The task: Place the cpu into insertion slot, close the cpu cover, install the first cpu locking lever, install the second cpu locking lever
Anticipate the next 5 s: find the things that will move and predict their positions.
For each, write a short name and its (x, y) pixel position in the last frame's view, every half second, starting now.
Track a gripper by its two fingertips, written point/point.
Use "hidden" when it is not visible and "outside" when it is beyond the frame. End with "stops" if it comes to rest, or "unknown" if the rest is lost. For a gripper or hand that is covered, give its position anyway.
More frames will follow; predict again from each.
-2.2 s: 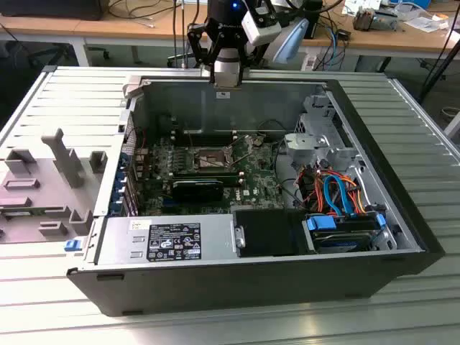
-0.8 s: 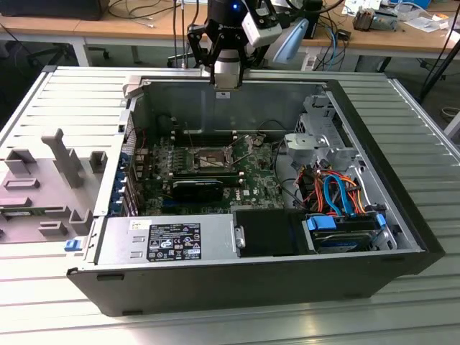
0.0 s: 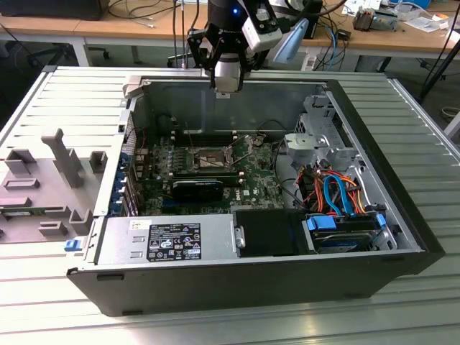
silver square CPU: (226, 85) (226, 86) (226, 88) (226, 95) (226, 101) (226, 102) (226, 103) (226, 105) stops
gripper: (238, 88)/(214, 87) (238, 88)/(214, 88) (237, 91)/(214, 91) (237, 93)/(214, 92) (237, 104)/(214, 103) (237, 104)/(214, 104) (237, 105)/(214, 104) (237, 108)/(214, 107) stops

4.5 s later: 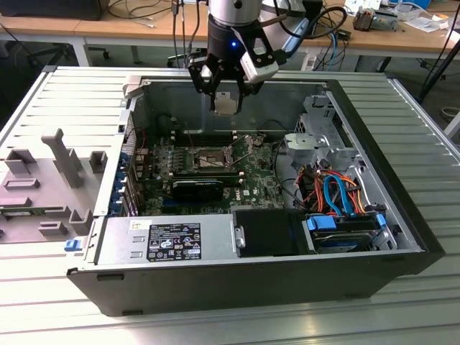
silver square CPU: (226, 106) (226, 107) (226, 108) (226, 109) (226, 110) (226, 111) (225, 112) stops
gripper: (237, 109)/(214, 109) (237, 110)/(214, 110) (236, 112)/(214, 111) (236, 113)/(214, 112) (236, 113)/(214, 113) (236, 114)/(214, 113) (236, 114)/(214, 114) (236, 118)/(214, 117) stops

